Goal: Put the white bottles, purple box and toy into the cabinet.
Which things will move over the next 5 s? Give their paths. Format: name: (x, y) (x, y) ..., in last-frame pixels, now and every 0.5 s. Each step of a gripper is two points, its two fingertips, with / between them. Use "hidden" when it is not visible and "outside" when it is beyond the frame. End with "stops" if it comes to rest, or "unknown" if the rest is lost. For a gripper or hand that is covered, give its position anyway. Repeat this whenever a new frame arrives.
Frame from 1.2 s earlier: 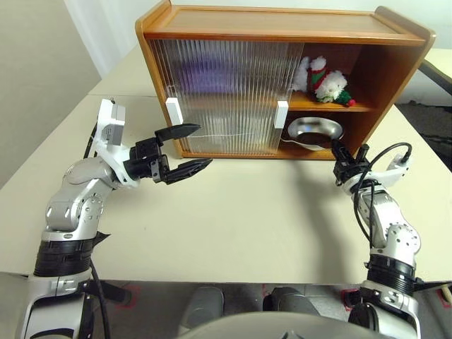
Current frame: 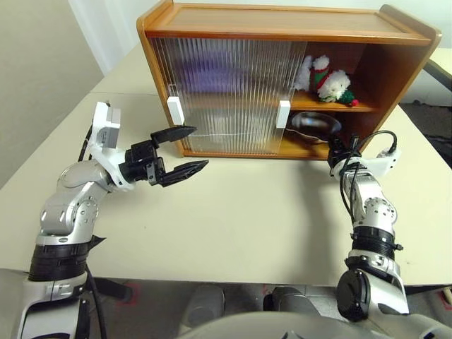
ribbed glass sliding door: (233, 97) (234, 97) (235, 97) (236, 97) (233, 97) (230, 97) (230, 97) (231, 97) (238, 97) (258, 98) (284, 99)
right gripper: (333, 133)/(330, 139) (337, 129)/(332, 138) (343, 133)/(337, 149) (332, 141)/(329, 157) (287, 136)/(287, 145) (253, 128)/(255, 131) (262, 115)/(264, 119) (265, 113)/(268, 117) (275, 111)/(276, 115) (294, 112)/(296, 116) (319, 115)/(321, 119)

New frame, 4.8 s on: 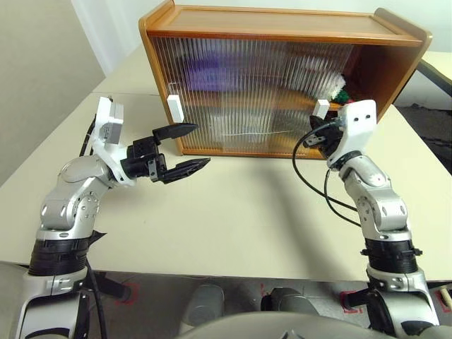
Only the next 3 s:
ribbed glass sliding door: (273, 99) (299, 100) (326, 100) (326, 100) (326, 100) (320, 100) (317, 100)
left gripper: (198, 126)/(210, 159) (200, 125)/(212, 158) (201, 126)/(213, 159) (200, 126)/(212, 159) (189, 133)/(201, 165) (102, 124)/(129, 133) (104, 145)/(132, 153)
right gripper: (310, 116)/(311, 119) (333, 114)/(335, 118) (359, 117)/(360, 121) (359, 117)/(360, 121) (327, 137)/(316, 141) (427, 169)/(402, 175) (451, 160)/(417, 159)

